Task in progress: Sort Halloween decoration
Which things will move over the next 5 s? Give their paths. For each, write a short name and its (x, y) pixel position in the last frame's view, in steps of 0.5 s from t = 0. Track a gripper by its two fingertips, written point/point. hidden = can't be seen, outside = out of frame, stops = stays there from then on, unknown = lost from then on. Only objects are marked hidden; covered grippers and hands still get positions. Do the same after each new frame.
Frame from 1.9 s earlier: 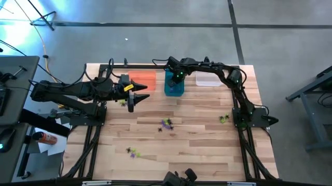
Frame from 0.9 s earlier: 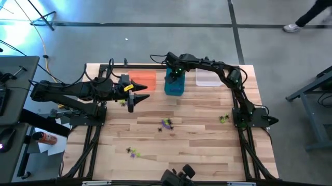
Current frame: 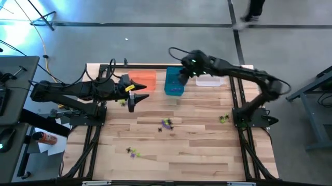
robot's left gripper: (147, 87)/(149, 94) (149, 87)/(150, 95) (149, 84)/(150, 93) (142, 89)/(146, 95) (129, 95)/(135, 100) (124, 101)/(130, 106) (126, 100)/(131, 105) (126, 103)/(129, 106) (128, 104)/(128, 104) (130, 103)/(130, 103) (142, 97)/(142, 97)
robot's right gripper: (177, 75)/(179, 72) (173, 91)/(174, 86) (172, 94)/(173, 89) (173, 89)/(174, 84) stops

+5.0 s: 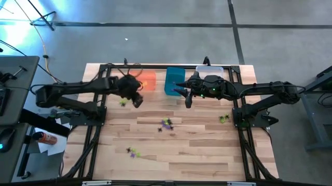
purple toy spider: hidden (158, 88) (161, 90) (165, 91) (173, 91) hidden hidden hidden hidden hidden hidden
robot's left gripper: (142, 97)/(142, 97) (157, 87)/(157, 87) (157, 96)/(157, 96) (158, 92)/(158, 92) (171, 91)/(171, 91) (179, 82)/(179, 82) (173, 87)/(173, 87) (171, 90)/(171, 90) (171, 89)/(172, 90) (172, 88)/(173, 92) (172, 82)/(174, 87)
robot's right gripper: (174, 89)/(176, 85) (175, 92)/(176, 87) (175, 95)/(175, 89) (175, 95)/(175, 89) (180, 81)/(180, 76) (184, 75)/(185, 70) (180, 78)/(181, 74) (180, 75)/(182, 72) stops

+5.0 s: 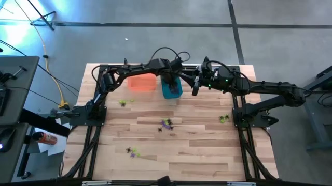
robot's left gripper: (172, 82)/(174, 87) (175, 72)/(178, 77) (159, 80)/(161, 84) (145, 81)/(147, 86) (144, 83)/(146, 89) (143, 85)/(145, 91) stops
robot's right gripper: (180, 75)/(182, 71) (180, 75)/(182, 71) (180, 76)/(181, 72) (179, 83)/(180, 79) (169, 110)/(169, 105) (170, 131)/(170, 126) (166, 134)/(167, 129) (167, 132)/(168, 127) (171, 128)/(171, 127) (168, 127)/(168, 126) (163, 122)/(163, 122)

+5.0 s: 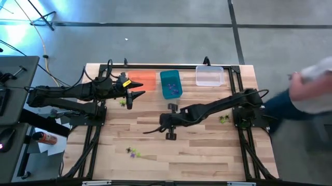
purple toy spider: hidden hidden hidden hidden (172, 82) (169, 85) (167, 87) (167, 88) hidden hidden hidden
robot's right gripper: (163, 122)/(163, 122) (161, 110)/(161, 110) (173, 101)/(173, 101) (182, 86)/(182, 86) (171, 81)/(171, 81) (171, 84)/(171, 84) (171, 85)/(171, 85) (171, 85)/(171, 85) (170, 88)/(170, 88) (169, 88)/(172, 87) (167, 84)/(172, 82)

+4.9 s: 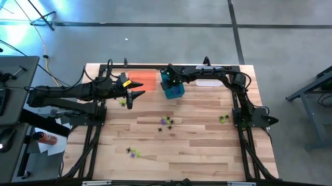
robot's left gripper: (143, 85)/(145, 91) (143, 85)/(145, 91) (143, 85)/(145, 91) (144, 89)/(146, 95) (133, 130)/(132, 136) (132, 150)/(129, 156) (133, 155)/(131, 161) (132, 156)/(132, 157) (131, 157)/(131, 157) (129, 158)/(129, 158) (132, 127)/(132, 127)
robot's right gripper: (167, 85)/(172, 83) (166, 79)/(171, 76) (172, 96)/(176, 92) (176, 104)/(178, 98) (175, 104)/(177, 99) (175, 99)/(178, 96) (178, 102)/(182, 98) stops

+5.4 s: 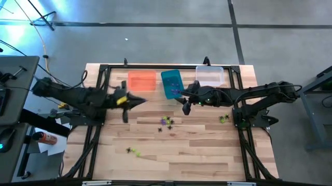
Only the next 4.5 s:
purple toy spider: (147, 100) (152, 95) (157, 90) (161, 85) hidden hidden hidden hidden hidden (169, 92)
robot's left gripper: (146, 100)/(146, 100) (155, 88)/(155, 88) (156, 90)/(156, 90) (162, 84)/(162, 84) (172, 83)/(172, 83) (169, 88)/(169, 88) (167, 89)/(167, 89) (168, 89)/(168, 89) (167, 83)/(168, 89) (164, 75)/(167, 81)
robot's right gripper: (175, 98)/(178, 92) (173, 100)/(174, 93) (172, 99)/(174, 92) (173, 92)/(176, 85) (173, 86)/(177, 79) (173, 86)/(177, 80) (173, 87)/(177, 81) (173, 87)/(177, 81) (173, 86)/(177, 81) (173, 83)/(177, 77)

